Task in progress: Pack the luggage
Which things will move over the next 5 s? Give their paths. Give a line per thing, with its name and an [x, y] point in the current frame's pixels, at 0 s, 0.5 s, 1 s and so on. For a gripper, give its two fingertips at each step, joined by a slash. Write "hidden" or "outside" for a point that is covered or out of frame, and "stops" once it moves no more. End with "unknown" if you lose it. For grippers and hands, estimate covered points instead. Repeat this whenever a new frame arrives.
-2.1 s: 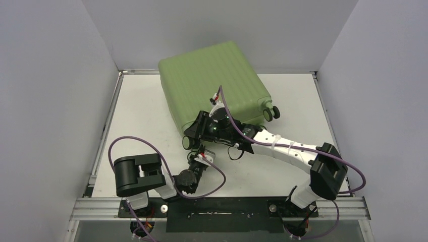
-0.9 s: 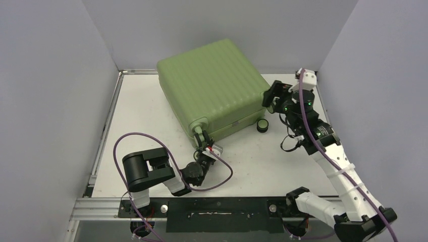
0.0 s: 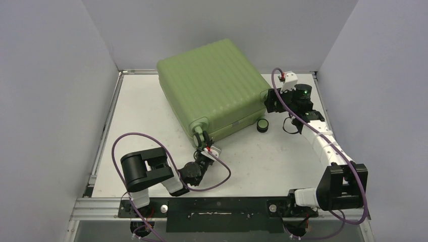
green hard-shell suitcase: [213, 92] [212, 92] [210, 94] [208, 95] [206, 96] [205, 96] [202, 97] [198, 100] [183, 101] stops
robot's left gripper: [214, 142]/[214, 142] [212, 142]/[212, 142] [220, 139]/[220, 139] [240, 134]/[240, 134] [257, 130]/[257, 130] [263, 127]/[263, 127] [258, 147]/[268, 164] [225, 143]/[242, 159] [168, 125]/[191, 126] [190, 115]/[211, 115] [222, 129]/[243, 129]
robot's right gripper: [265, 101]/[277, 98] [263, 102]/[272, 99] [259, 108]/[268, 106] [255, 112]/[264, 110] [251, 118]/[259, 115] [250, 118]/[258, 116] [242, 121]/[250, 120] [234, 127]/[242, 127] [206, 146]/[222, 138] [239, 112]/[258, 109] [250, 115]/[270, 114]

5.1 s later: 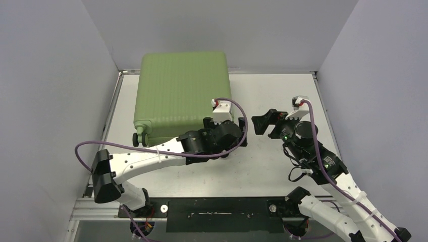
robot's left gripper: [223, 132]/[244, 133] [221, 129]/[239, 129] [221, 131]/[230, 131] [217, 134]/[226, 134] stops
robot's right gripper: [252, 116]/[271, 116] [255, 124]/[273, 123] [244, 144]/[258, 139] [227, 165]/[239, 156] [222, 151]/[234, 145] [215, 147]/[226, 142] [218, 142]/[224, 140] [219, 141]/[222, 140] [219, 143]/[219, 143] [225, 142]/[225, 142] [228, 140]/[228, 140]

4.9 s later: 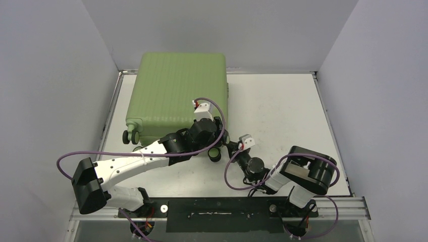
robot's left gripper: [218, 134]/[226, 133] [218, 134]/[226, 133] [217, 135]/[226, 134] [217, 135]/[226, 134] [217, 135]/[226, 134] [216, 134]/[225, 134] [215, 134]/[224, 133] [215, 134]/[223, 133] [214, 135]/[222, 134] [213, 137]/[222, 136] [210, 142]/[218, 142]
robot's right gripper: [227, 140]/[227, 140] [230, 140]/[230, 140] [233, 136]/[238, 134] [219, 142]/[226, 138] [219, 140]/[224, 137] [219, 139]/[223, 137] [219, 138]/[220, 138] [221, 138]/[221, 138] [226, 134]/[226, 134] [229, 123]/[229, 123] [228, 110]/[228, 110]

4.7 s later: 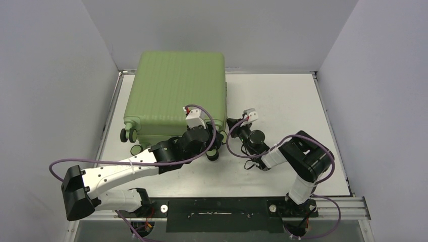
green hard-shell suitcase: [177, 101] [176, 102] [175, 102] [175, 102] [175, 102] [175, 102] [175, 102] [179, 102] [199, 100] [210, 101] [215, 102]
robot's left gripper: [213, 138]/[221, 137] [207, 146]/[215, 145] [198, 157]/[206, 156] [182, 173]/[182, 173] [176, 174]/[179, 174] [172, 156]/[188, 158] [173, 138]/[194, 135] [168, 132]/[186, 125] [172, 121]/[187, 113] [174, 103]/[190, 96] [170, 82]/[187, 76]
robot's right gripper: [228, 118]/[228, 118] [228, 104]/[228, 104] [231, 90]/[231, 90] [233, 83]/[233, 83] [244, 86]/[254, 86] [245, 45]/[262, 45] [213, 49]/[226, 49] [217, 59]/[227, 60] [248, 74]/[258, 76] [259, 111]/[268, 114] [235, 136]/[244, 139]

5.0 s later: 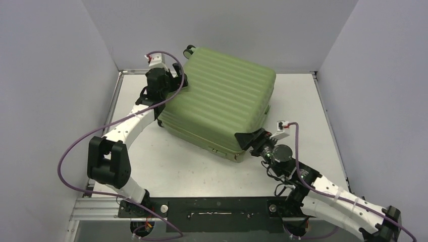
robot's left gripper: [170, 81]/[187, 76] [152, 95]/[171, 89] [193, 146]/[208, 152] [201, 147]/[219, 154] [188, 134]/[206, 138] [187, 138]/[205, 143] [186, 139]/[204, 144] [187, 140]/[205, 145] [189, 142]/[206, 148] stops
robot's right gripper: [234, 136]/[244, 139] [230, 149]/[246, 145] [238, 155]/[251, 150] [241, 145]/[250, 142] [239, 144]/[245, 141] [242, 138]/[242, 138] [240, 144]/[240, 144] [244, 137]/[252, 135] [238, 139]/[245, 135] [238, 143]/[242, 139] [231, 148]/[233, 146]

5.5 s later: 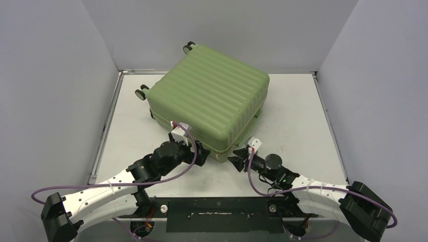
robot's left gripper: [193, 145]/[209, 150] [209, 156]/[223, 165] [215, 154]/[225, 160] [215, 152]/[224, 158] [213, 151]/[223, 157] [213, 151]/[223, 157] [211, 148]/[224, 156] [212, 150]/[218, 153] [214, 152]/[220, 155] [220, 161]/[221, 161] [224, 159]/[224, 159]
robot's right gripper: [228, 156]/[232, 152] [235, 152]/[242, 147] [243, 147]/[251, 147] [256, 127]/[262, 135] [254, 125]/[259, 133] [251, 122]/[256, 128] [249, 124]/[251, 126] [249, 126]/[250, 128] [249, 127]/[249, 129] [247, 128]/[248, 130] [243, 131]/[243, 133]

